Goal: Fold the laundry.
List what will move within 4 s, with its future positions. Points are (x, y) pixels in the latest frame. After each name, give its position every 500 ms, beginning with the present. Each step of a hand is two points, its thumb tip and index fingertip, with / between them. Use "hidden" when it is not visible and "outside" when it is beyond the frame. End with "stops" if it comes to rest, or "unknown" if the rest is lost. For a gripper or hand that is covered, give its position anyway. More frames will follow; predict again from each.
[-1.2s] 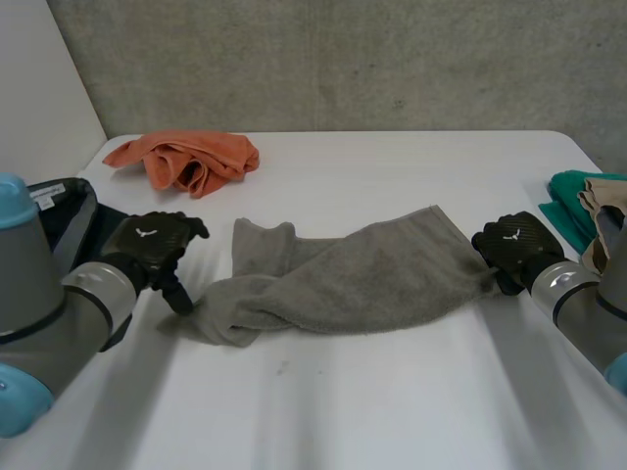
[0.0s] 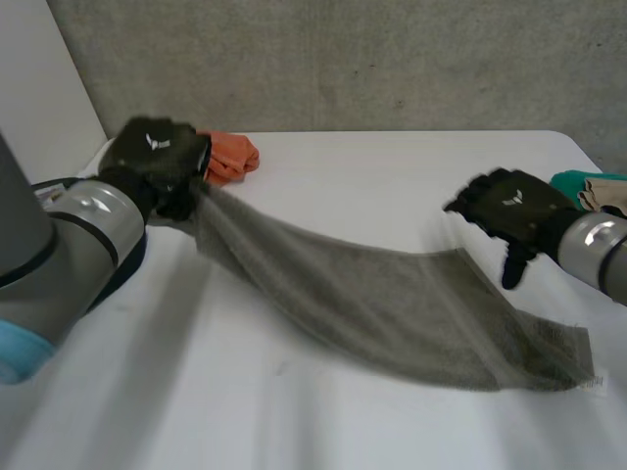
gray towel: (387, 299) (361, 266) (334, 233) (316, 230) (309, 250) (303, 241) (299, 254) (295, 183) (289, 34)
left gloved robot hand: (188, 208)/(200, 183) (185, 221)/(196, 196) (182, 234)/(193, 209) (181, 269)/(193, 239) (168, 301)/(180, 269) (131, 281)/(139, 256) (116, 252)/(125, 230) (127, 227)/(140, 204) outside
right gloved robot hand: (508, 284)/(445, 209) (485, 262)/(441, 207) (461, 241)/(436, 206) (456, 252)/(443, 226) (488, 270)/(473, 241) (536, 227)/(517, 205) (554, 212)/(532, 193) (538, 228)/(513, 209) outside

